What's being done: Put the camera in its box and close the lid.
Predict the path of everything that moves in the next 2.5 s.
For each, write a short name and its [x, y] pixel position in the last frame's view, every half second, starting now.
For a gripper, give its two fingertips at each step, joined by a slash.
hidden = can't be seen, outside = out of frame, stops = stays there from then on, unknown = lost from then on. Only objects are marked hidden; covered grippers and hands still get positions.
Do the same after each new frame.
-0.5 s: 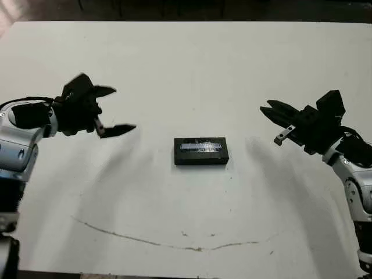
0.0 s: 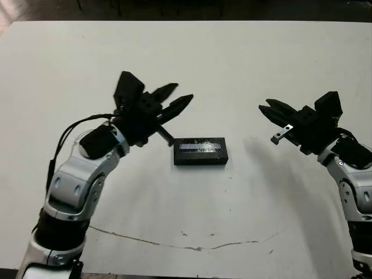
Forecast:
left gripper: [178, 84]/[193, 95] [200, 123]/[208, 128] [196, 137]/[202, 141] [191, 133]/[197, 137] [175, 111]/[183, 114] [127, 73]/[136, 73]
right gripper: [259, 106]/[266, 100] [260, 106]/[267, 100] [259, 105]/[267, 99] [259, 104]/[266, 98] [259, 100]/[268, 94] [262, 91]/[271, 85]

